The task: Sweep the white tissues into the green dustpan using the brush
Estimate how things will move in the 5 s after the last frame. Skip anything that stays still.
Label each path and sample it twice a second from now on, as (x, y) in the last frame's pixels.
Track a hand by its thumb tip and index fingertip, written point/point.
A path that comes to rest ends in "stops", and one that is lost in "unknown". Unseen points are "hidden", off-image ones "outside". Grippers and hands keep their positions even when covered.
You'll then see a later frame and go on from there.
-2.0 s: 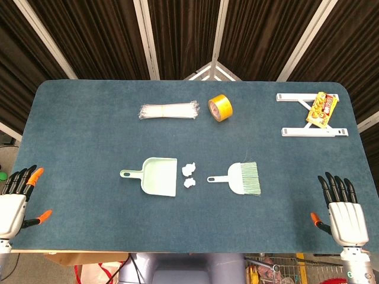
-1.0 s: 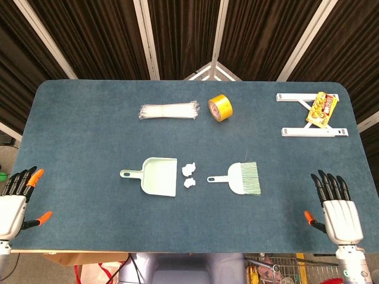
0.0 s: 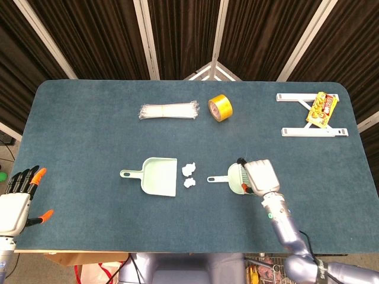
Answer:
green hand brush: (238, 179) (238, 179) (238, 179) (238, 179) (236, 179) (232, 171) (232, 167) stops
left robot hand: (53, 211)/(46, 169) (53, 210)/(47, 169) (53, 209)/(47, 168) (54, 208)/(47, 168) (54, 208)/(47, 167) (62, 208)/(59, 165) (80, 191)/(83, 152) (104, 177)/(110, 148) (120, 180)/(125, 157) (125, 183)/(130, 162) (134, 183)/(139, 164)
right robot hand: (243, 185)/(239, 161) (226, 187)/(223, 167) (225, 187)/(222, 169) (223, 184)/(221, 171) (220, 183)/(218, 172) (221, 173)/(220, 162) (224, 167)/(224, 156) (227, 166)/(227, 154) stops

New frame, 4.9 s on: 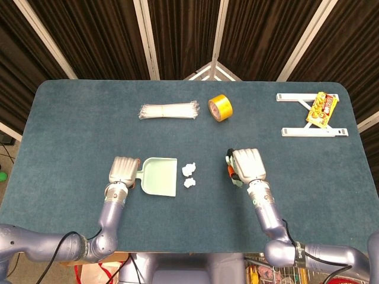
green hand brush: (235, 169) (234, 169) (230, 170) (218, 172) (199, 177) (193, 175) (210, 169) (204, 177) (187, 183) (179, 176) (211, 162)
green dustpan: (153, 176) (156, 179) (152, 180) (157, 180) (159, 180) (160, 180) (162, 181) stops
larger crumpled white tissue: (188, 169) (188, 169) (188, 169) (188, 169) (188, 170) (185, 168) (190, 163) (190, 163) (184, 167) (182, 170) (180, 180)
smaller crumpled white tissue: (189, 183) (189, 183) (189, 183) (189, 183) (189, 183) (188, 183) (189, 182) (189, 182) (182, 186) (187, 187) (187, 188)
left robot hand: (133, 183)/(138, 164) (137, 183)/(142, 166) (136, 182)/(139, 167) (140, 182)/(144, 167) (142, 182)/(146, 169) (143, 182)/(147, 168) (145, 182)/(149, 169) stops
right robot hand: (229, 166)/(229, 155) (228, 168)/(227, 157) (224, 171)/(223, 160) (211, 173)/(210, 162) (194, 176)/(193, 164) (192, 172)/(191, 160) (206, 166)/(207, 153) (198, 175)/(197, 163) (184, 182)/(182, 170) (182, 172)/(179, 159) (210, 160)/(209, 148)

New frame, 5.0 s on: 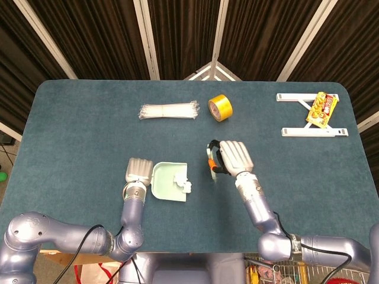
green hand brush: (211, 162) (217, 175) (201, 182) (182, 189) (176, 183) (188, 171) (205, 163) (249, 150) (289, 151) (273, 174) (269, 179)
green dustpan: (163, 181) (163, 183) (165, 183) (166, 183) (168, 183) (173, 184) stops
larger crumpled white tissue: (180, 180) (179, 182) (180, 181) (173, 181) (168, 182) (173, 182) stops
smaller crumpled white tissue: (187, 188) (187, 188) (189, 189) (178, 193) (175, 194) (180, 194) stops
left robot hand: (147, 183)/(150, 169) (147, 184)/(151, 170) (149, 184)/(153, 170) (150, 185)/(154, 170) (152, 185)/(156, 171) (157, 187)/(161, 167) (157, 188)/(163, 153) (144, 180)/(149, 140) (114, 180)/(114, 138) (99, 191)/(97, 148) (85, 200)/(81, 156)
right robot hand: (210, 160)/(209, 148) (214, 172)/(214, 160) (196, 182)/(194, 171) (178, 185)/(178, 173) (175, 178)/(175, 166) (187, 167)/(186, 155) (204, 159)/(204, 147) (248, 147)/(248, 135) (288, 150)/(288, 136) (281, 169)/(278, 142) (278, 183)/(276, 149)

